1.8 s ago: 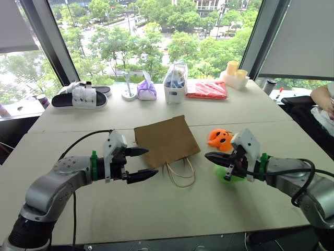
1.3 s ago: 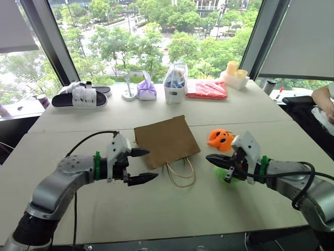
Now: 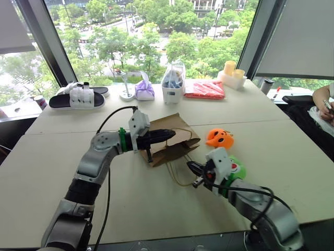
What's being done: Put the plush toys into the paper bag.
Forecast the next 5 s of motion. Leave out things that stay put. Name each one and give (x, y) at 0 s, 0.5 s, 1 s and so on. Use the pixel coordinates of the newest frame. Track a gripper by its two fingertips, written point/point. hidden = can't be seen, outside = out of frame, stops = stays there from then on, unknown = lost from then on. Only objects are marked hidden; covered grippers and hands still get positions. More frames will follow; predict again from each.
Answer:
brown paper bag: (168, 140) (166, 139) (165, 138) (165, 136) (166, 138) (166, 138) (165, 138) (164, 137) stops
green plush toy: (231, 168) (228, 167) (227, 167) (226, 166) (227, 167) (230, 165) (198, 148) (182, 145) (166, 141) (159, 142) (158, 142)
left gripper: (175, 132)/(176, 133) (170, 123)/(172, 124) (168, 112)/(169, 114) (165, 108)/(166, 109) (168, 110)/(169, 112) stops
right gripper: (187, 164)/(188, 162) (179, 158)/(180, 157) (177, 154)/(179, 152) (187, 147)/(189, 145) (206, 177)/(224, 162) (222, 170)/(231, 164) (195, 152)/(198, 146) (187, 142)/(197, 133) (180, 132)/(196, 119) (194, 136)/(210, 125) (211, 138)/(220, 131)

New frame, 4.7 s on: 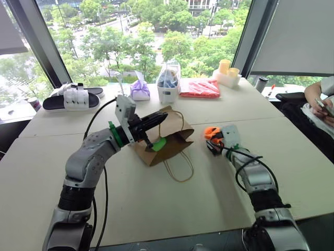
brown paper bag: (162, 136) (162, 136) (162, 136) (163, 136) (161, 138) (160, 138) (162, 138) (167, 136) (186, 131) (184, 140) (178, 137)
green plush toy: (158, 143) (158, 142) (158, 141) (159, 142) (156, 144) (156, 144) (158, 143) (165, 140) (190, 130) hidden hidden
orange pumpkin plush toy: (216, 138) (219, 133) (197, 146) (177, 136) (168, 135) (169, 135) (171, 134) (175, 131) (186, 120) (186, 126) (184, 125)
left gripper: (167, 112)/(168, 114) (167, 111)/(168, 113) (171, 107)/(172, 108) (170, 106)/(171, 107) (168, 106)/(169, 107) (169, 108)/(170, 109) (169, 108)/(170, 110) (169, 105)/(170, 107) (170, 94)/(171, 95) (170, 92)/(172, 95) (160, 96)/(170, 105)
right gripper: (206, 141)/(219, 132) (213, 135)/(220, 131) (194, 150)/(199, 145) (172, 141)/(176, 136) (163, 139)/(170, 133) (173, 157)/(189, 148) (183, 162)/(197, 154) (192, 148)/(194, 146) (206, 104)/(207, 102) (202, 111)/(205, 108) (196, 110)/(210, 102)

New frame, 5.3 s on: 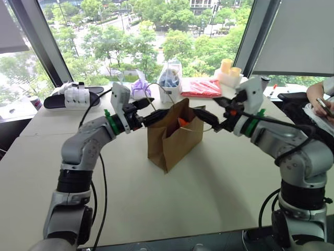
brown paper bag: (175, 135) (176, 135) (176, 135) (178, 134) (180, 133) (185, 131) (196, 132) (192, 134) (197, 141) (190, 143) (191, 143)
orange pumpkin plush toy: (183, 125) (184, 125) (184, 125) hidden hidden hidden (207, 124) (203, 125) hidden hidden hidden
left gripper: (154, 99)/(169, 110) (148, 114)/(160, 126) (145, 131)/(156, 144) (154, 133)/(162, 142) (163, 132)/(169, 138) (174, 131)/(178, 133) (186, 123)/(188, 125) (177, 127)/(180, 128) (176, 127)/(178, 129) (170, 136)/(172, 138) (145, 134)/(150, 147)
right gripper: (192, 109)/(212, 98) (198, 117)/(210, 111) (197, 136)/(199, 134) (199, 134)/(201, 133) (206, 137)/(208, 135) (221, 140)/(223, 138) (251, 149)/(253, 147) (255, 144)/(256, 142) (250, 143)/(252, 141) (246, 141)/(248, 139) (235, 149)/(237, 147)

